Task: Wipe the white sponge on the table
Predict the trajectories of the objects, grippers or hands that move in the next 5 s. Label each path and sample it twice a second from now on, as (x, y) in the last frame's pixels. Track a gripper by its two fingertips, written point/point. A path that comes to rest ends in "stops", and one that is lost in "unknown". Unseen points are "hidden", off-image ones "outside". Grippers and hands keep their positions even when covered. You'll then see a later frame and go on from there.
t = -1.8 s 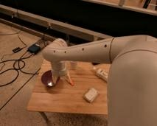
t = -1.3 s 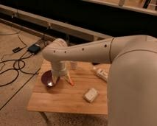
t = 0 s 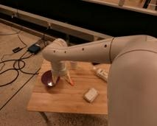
robot's right gripper: (55, 83)/(70, 81) (55, 83)/(70, 81) (67, 83)/(82, 81) (78, 87)/(92, 88) (79, 96)/(94, 96) (80, 96)/(94, 97) (79, 96)/(93, 96) (80, 97)/(93, 98) (82, 97)/(95, 98) (86, 99)/(90, 99) (88, 99)/(89, 99)

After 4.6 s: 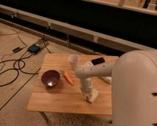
white sponge: (92, 96) (93, 96) (96, 92) (92, 88) (84, 87) (81, 94) (84, 101) (93, 103) (100, 101) (97, 93) (89, 88)
robot's right gripper: (87, 99)/(89, 99) (89, 99)/(90, 99) (92, 94)/(93, 95) (87, 90)/(88, 90) (81, 90)/(82, 90) (76, 97)/(77, 97) (79, 104)/(81, 104) (87, 107)/(88, 107) (97, 102)/(98, 102) (92, 94)/(93, 94) (83, 90)/(84, 90)

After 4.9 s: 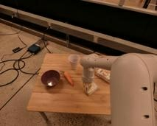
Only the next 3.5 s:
white sponge: (91, 89) (81, 90) (74, 94) (71, 94) stops
robot's right gripper: (85, 91)/(86, 91) (75, 94)/(76, 94) (77, 103)/(78, 104) (88, 106)/(89, 106) (90, 104)/(92, 104) stops

